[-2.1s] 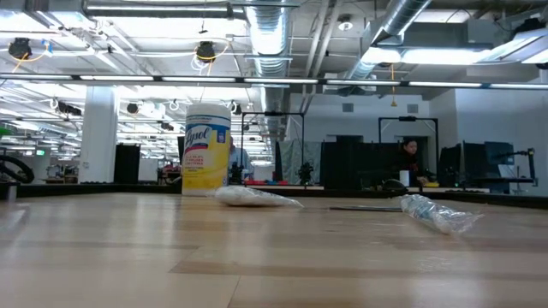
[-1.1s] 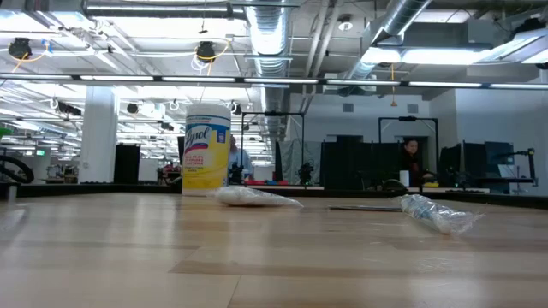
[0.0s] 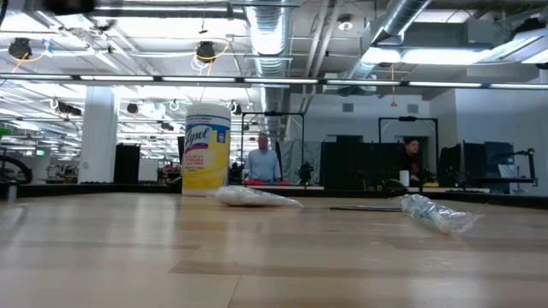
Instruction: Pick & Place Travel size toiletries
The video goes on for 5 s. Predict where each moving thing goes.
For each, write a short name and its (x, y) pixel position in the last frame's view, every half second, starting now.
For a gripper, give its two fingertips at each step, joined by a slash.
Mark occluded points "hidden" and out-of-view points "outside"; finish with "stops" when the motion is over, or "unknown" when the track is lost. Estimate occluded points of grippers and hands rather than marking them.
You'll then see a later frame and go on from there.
robot's left gripper: outside outside (369, 71)/(369, 71) (371, 118)/(371, 118) (365, 146)/(365, 146) (366, 171)/(366, 171) (344, 208)/(344, 208) (347, 184)/(347, 184) (345, 185)/(345, 184) (329, 206)/(329, 206) (338, 199)/(338, 199)
robot's right gripper: outside outside outside/(375, 28) outside/(401, 35) (391, 98)/(391, 99) (400, 123)/(400, 123) (400, 137)/(400, 137) (396, 146)/(396, 146) (382, 159)/(386, 168) (379, 157)/(387, 175) (380, 159)/(387, 174)

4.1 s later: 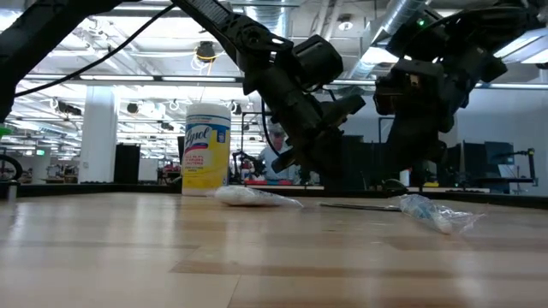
robot's left gripper: (345, 185)/(345, 185) (329, 207)/(329, 207) (337, 198)/(337, 198) (336, 202)/(336, 202) (340, 194)/(340, 194) (346, 191)/(346, 191) (338, 196)/(339, 196) (336, 201)/(336, 201) (335, 207)/(335, 207) stops
robot's right gripper: (382, 160)/(387, 173) (379, 158)/(387, 175) (379, 159)/(386, 175) (378, 162)/(386, 178) (382, 168)/(390, 184) (386, 172)/(393, 186) (381, 170)/(388, 183) (378, 168)/(385, 181) (371, 185)/(383, 200) (368, 185)/(380, 198) (362, 198)/(376, 215)

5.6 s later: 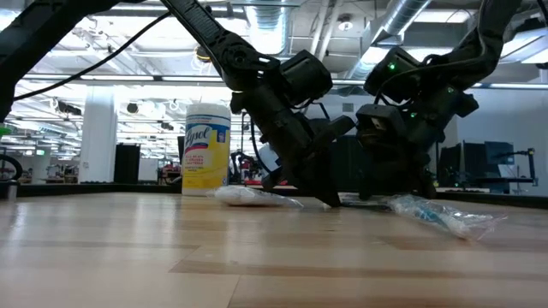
thin dark item in clear wrapper: (362, 203) (364, 182) hidden hidden hidden hidden hidden hidden hidden hidden hidden
robot's left gripper: (334, 210)/(334, 210) (334, 191)/(334, 191) (316, 50)/(316, 49) outside outside outside outside outside outside outside outside
robot's right gripper: (363, 204)/(370, 213) (364, 189)/(364, 189) (353, 96)/(354, 96) outside outside outside outside outside outside outside outside

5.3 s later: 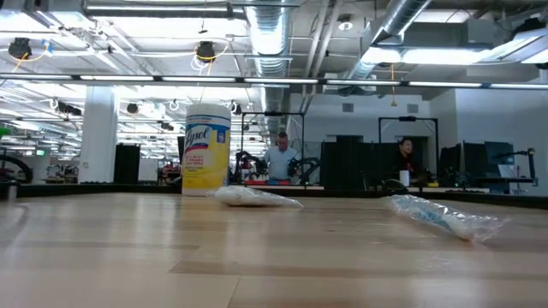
robot's left gripper: outside outside outside outside outside outside outside (44, 36)/(45, 23) (171, 48)/(176, 38) (226, 112)/(233, 104) (217, 171)/(234, 161)

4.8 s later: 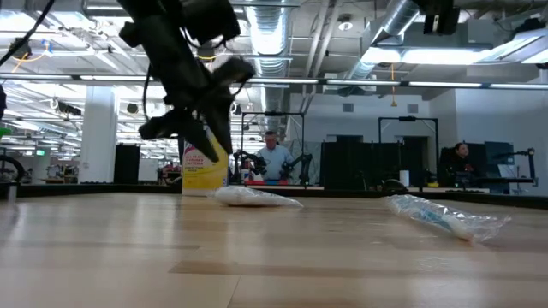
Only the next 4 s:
white toiletry packet: (254, 197) (254, 197) (254, 197) (254, 197) (254, 197) (256, 197) (264, 166) (276, 114) (289, 62)
robot's left gripper: (221, 160)/(232, 153) (217, 184)/(242, 165) (211, 193)/(235, 175) (218, 188)/(240, 170) (214, 195)/(235, 173) (217, 203)/(239, 181) (233, 198)/(241, 188) (256, 154)/(256, 154) (274, 55)/(274, 55)

